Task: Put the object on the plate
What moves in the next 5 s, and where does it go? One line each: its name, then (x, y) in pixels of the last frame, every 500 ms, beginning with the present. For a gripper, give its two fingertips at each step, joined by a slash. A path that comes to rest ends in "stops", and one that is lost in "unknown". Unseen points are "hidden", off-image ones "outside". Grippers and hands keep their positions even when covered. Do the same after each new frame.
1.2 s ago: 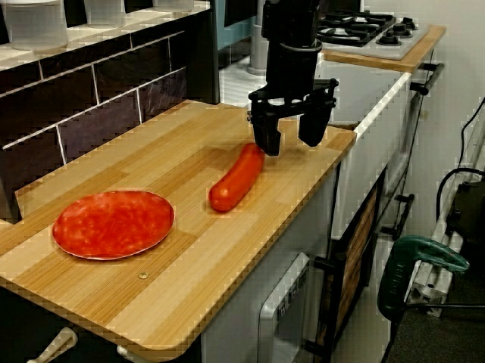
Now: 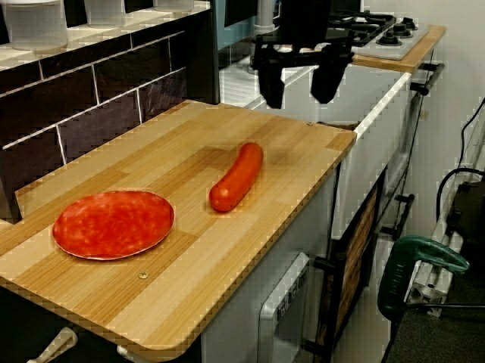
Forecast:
red toy sausage: (238, 178) (238, 178) (238, 178) (238, 178) (247, 180) (248, 179) (202, 166) (156, 153) (136, 165) (121, 184) (115, 197)
black robot gripper: (275, 107)/(322, 103) (237, 130)/(288, 132) (217, 149)/(271, 155) (226, 163)/(278, 169) (234, 175)/(278, 178) (230, 181)/(268, 183) (182, 168)/(224, 170) (133, 155)/(181, 157) (113, 167)/(161, 169) (101, 186)/(146, 188) (93, 198)/(140, 199)

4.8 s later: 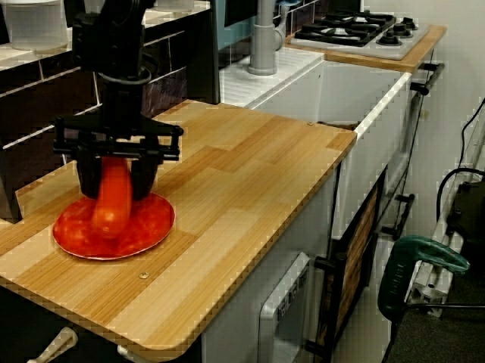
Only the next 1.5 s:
red toy sausage: (113, 195) (117, 199) (122, 203) (125, 206)
black robot gripper: (93, 197)/(138, 199) (93, 200)/(144, 200) (93, 202)/(149, 202) (92, 203)/(154, 203)

